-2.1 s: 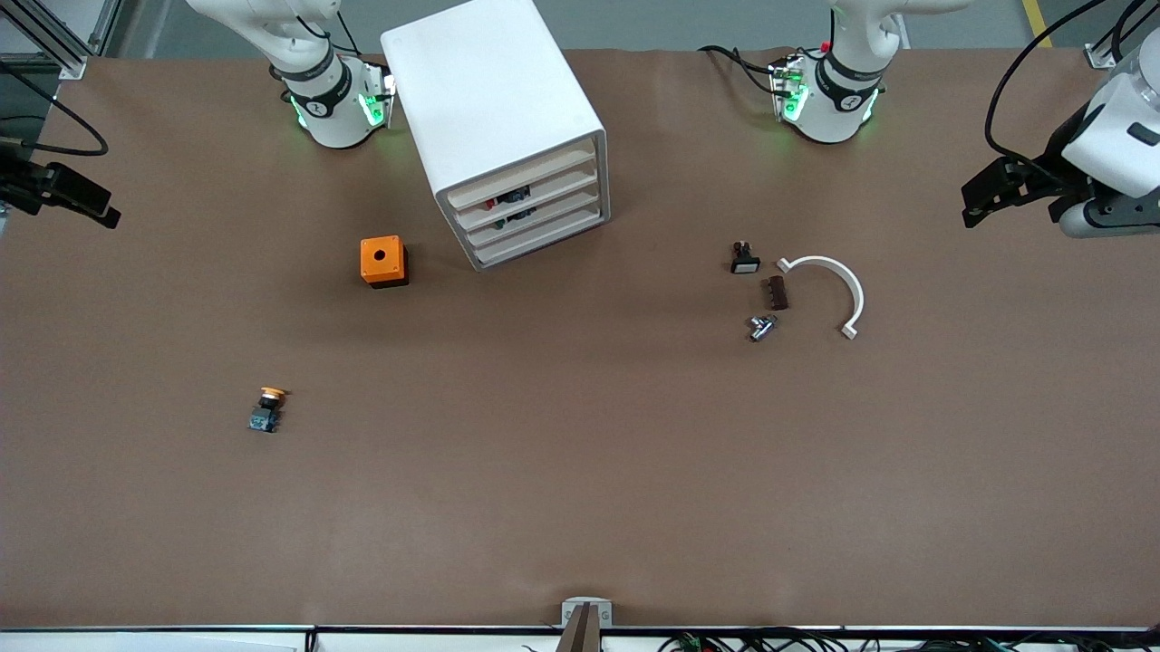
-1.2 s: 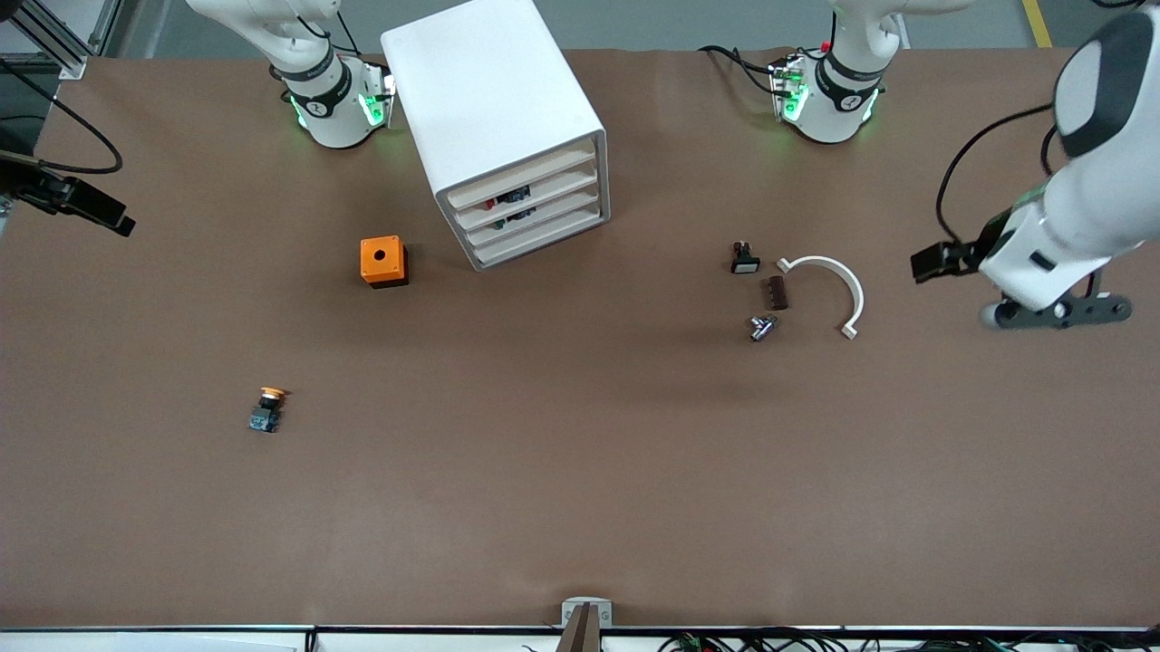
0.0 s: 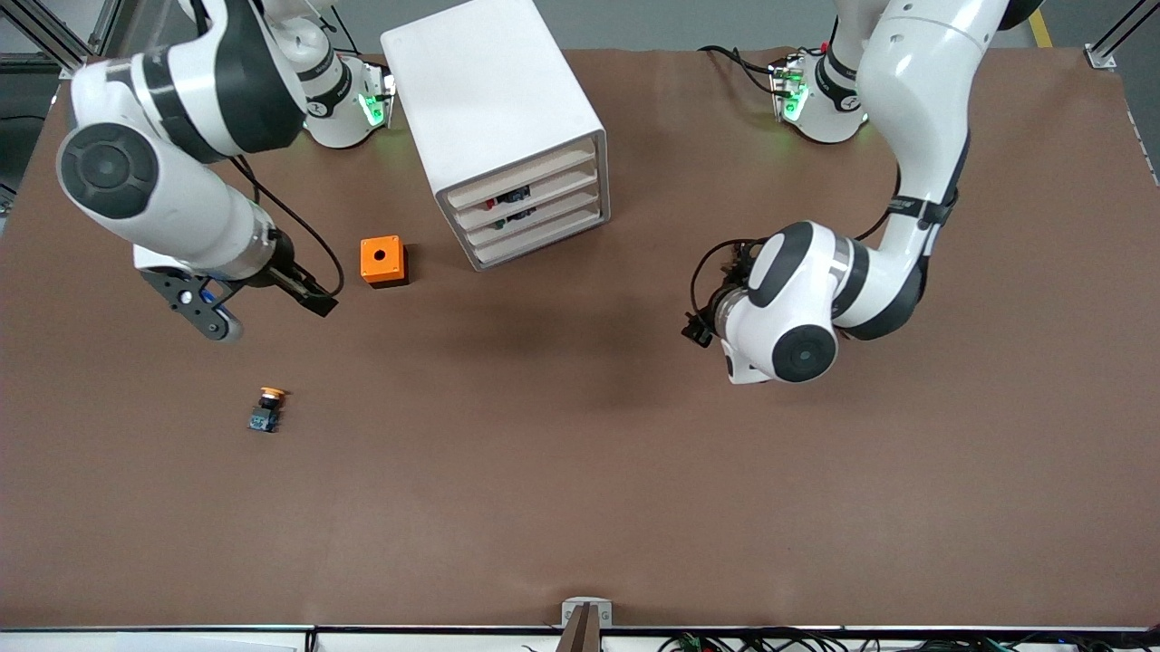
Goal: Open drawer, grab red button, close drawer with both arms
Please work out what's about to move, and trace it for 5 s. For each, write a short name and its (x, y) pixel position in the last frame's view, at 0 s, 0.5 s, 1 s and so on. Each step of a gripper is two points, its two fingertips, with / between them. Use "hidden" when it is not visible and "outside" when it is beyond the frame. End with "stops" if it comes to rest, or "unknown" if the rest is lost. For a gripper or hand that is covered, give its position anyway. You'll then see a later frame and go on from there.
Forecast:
red push button: (509, 197) (509, 197) (509, 197) (509, 197) (512, 202) (530, 229) (547, 257) (545, 271) stops
white drawer: (507, 154) (507, 154) (507, 154) (507, 154) (510, 158) (525, 187) (540, 216) (544, 227) stops
robot's left gripper: (692, 312)/(724, 270) (629, 278)/(642, 232) (593, 248)/(588, 210) (565, 213)/(555, 187) (550, 188)/(546, 177) (561, 204)/(559, 201) (588, 248)/(587, 244) (612, 289)/(610, 257) (677, 331)/(673, 284) (709, 341)/(715, 286) (723, 342)/(741, 285)
robot's right gripper: (282, 260)/(327, 301) (336, 269)/(375, 314) (378, 274)/(411, 320) (408, 273)/(439, 320) (419, 270)/(448, 318) (435, 262)/(464, 310) (483, 253)/(506, 301) (535, 240)/(555, 286) (543, 241)/(563, 283) (542, 244)/(558, 279) (545, 254)/(554, 274)

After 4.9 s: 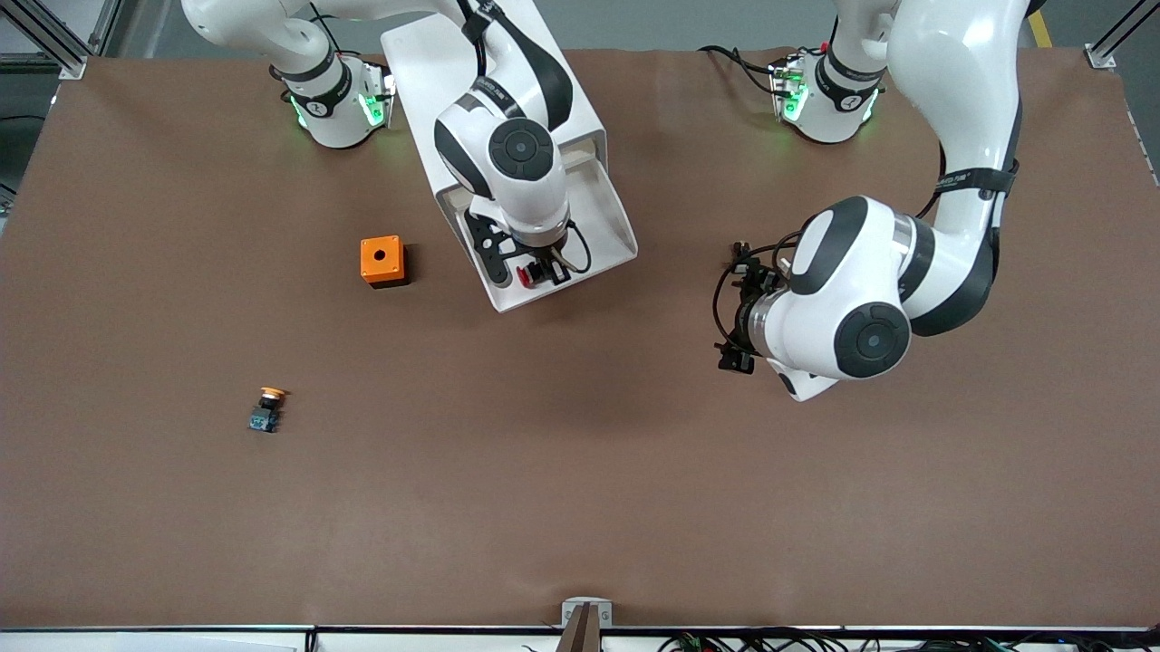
red push button: (542, 273) (527, 284) (440, 318) (342, 358) (285, 399) (289, 424) (301, 427) (304, 424) stops
white drawer: (544, 228) (544, 228) (544, 228) (544, 228) (544, 228) (544, 228) (542, 224) (527, 193) (512, 163) (507, 154) (507, 154)
robot's left gripper: (721, 342)/(738, 286) (714, 334)/(745, 283) (691, 329)/(739, 294) (662, 324)/(713, 298) (642, 330)/(693, 314) (627, 322)/(676, 309) (609, 308)/(658, 296) (582, 284)/(630, 270) (551, 245)/(597, 232) (532, 217)/(577, 203) (532, 221)/(577, 206)
robot's right gripper: (545, 253)/(554, 273) (535, 265)/(547, 285) (447, 295)/(463, 314) (347, 334)/(368, 348) (282, 380)/(304, 386) (281, 411)/(303, 412) (292, 412)/(313, 413) (281, 409)/(315, 412) (236, 415)/(285, 420) (170, 382)/(227, 387) (133, 340)/(197, 344)

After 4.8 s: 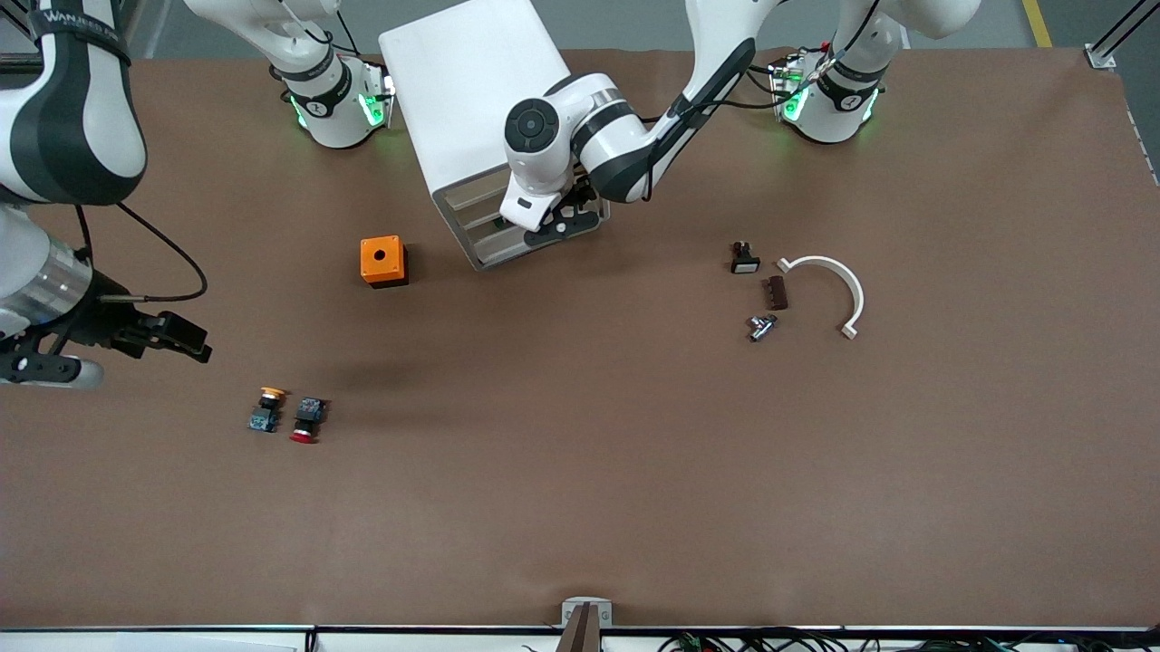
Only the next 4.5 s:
robot's left gripper: (532, 217)/(576, 203) (552, 268)/(597, 247) (659, 328)/(705, 296) (804, 348)/(864, 325) (921, 311)/(994, 301) (985, 244)/(1065, 238) (986, 212)/(1066, 206) (990, 207)/(1070, 200) (942, 193)/(1021, 191) (988, 188)/(1064, 187)
robot's right gripper: (145, 354)/(206, 358) (124, 323)/(189, 330) (72, 243)/(143, 253) (61, 221)/(133, 232) (59, 219)/(130, 233) (51, 217)/(123, 232) (51, 215)/(122, 230) stops

